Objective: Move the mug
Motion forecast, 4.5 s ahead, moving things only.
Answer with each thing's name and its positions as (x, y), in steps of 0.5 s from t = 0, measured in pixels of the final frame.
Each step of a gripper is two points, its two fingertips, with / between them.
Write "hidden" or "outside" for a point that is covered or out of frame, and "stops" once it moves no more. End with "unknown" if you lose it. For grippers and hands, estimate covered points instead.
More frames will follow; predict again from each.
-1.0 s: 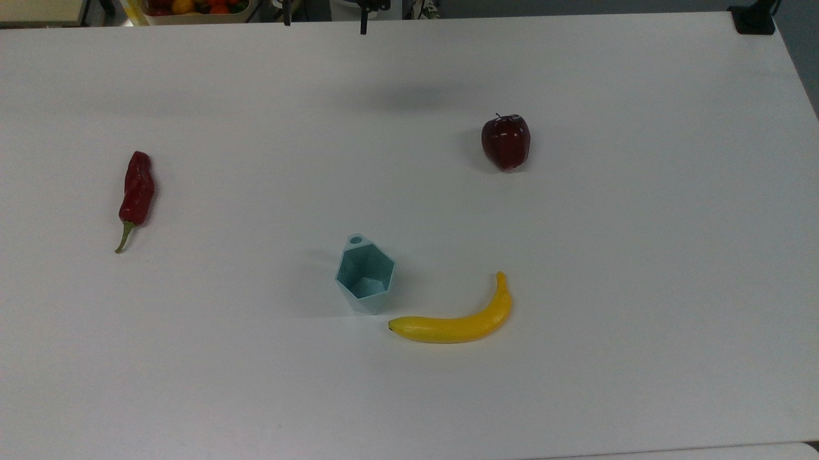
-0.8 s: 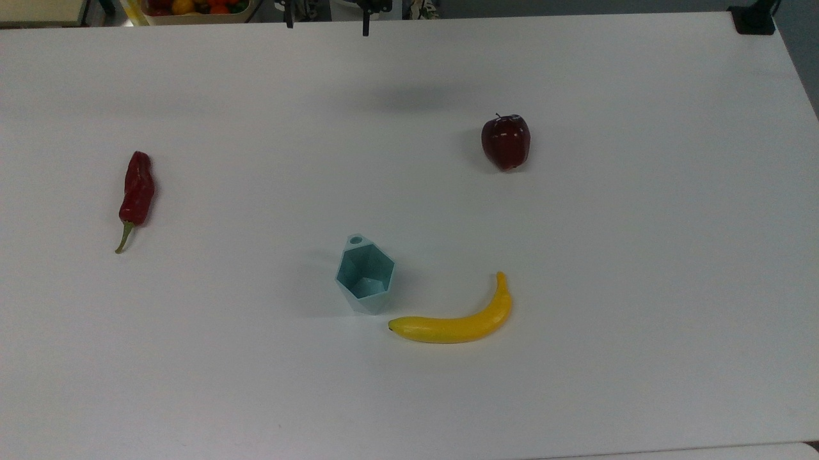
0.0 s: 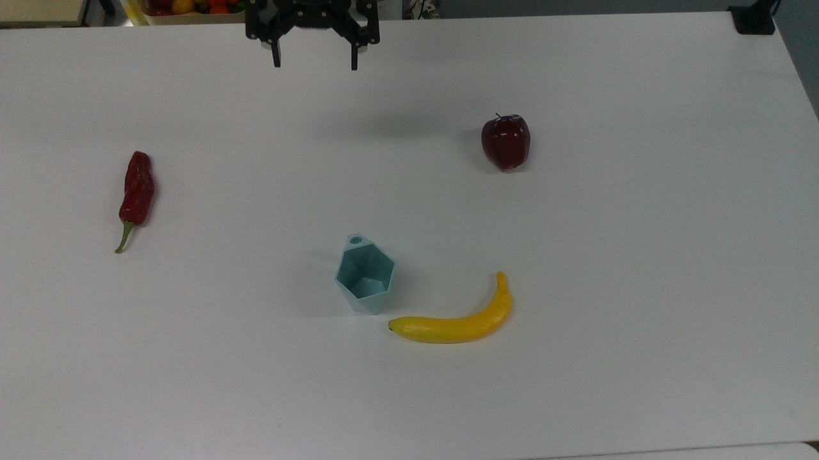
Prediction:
light blue hexagonal mug: (366, 276) (366, 276) (366, 276) (366, 276) (369, 276) (362, 270) (331, 213) (313, 153) (320, 145) (322, 149)
gripper: (280, 65)/(350, 67) (292, 162)/(358, 160) (313, 224)/(374, 220) (330, 249)/(375, 245) (355, 251)/(372, 249) (353, 250)/(370, 249) (323, 191)/(341, 192) (308, 117)/(324, 119) (319, 119)/(334, 121) (307, 113)/(351, 119)

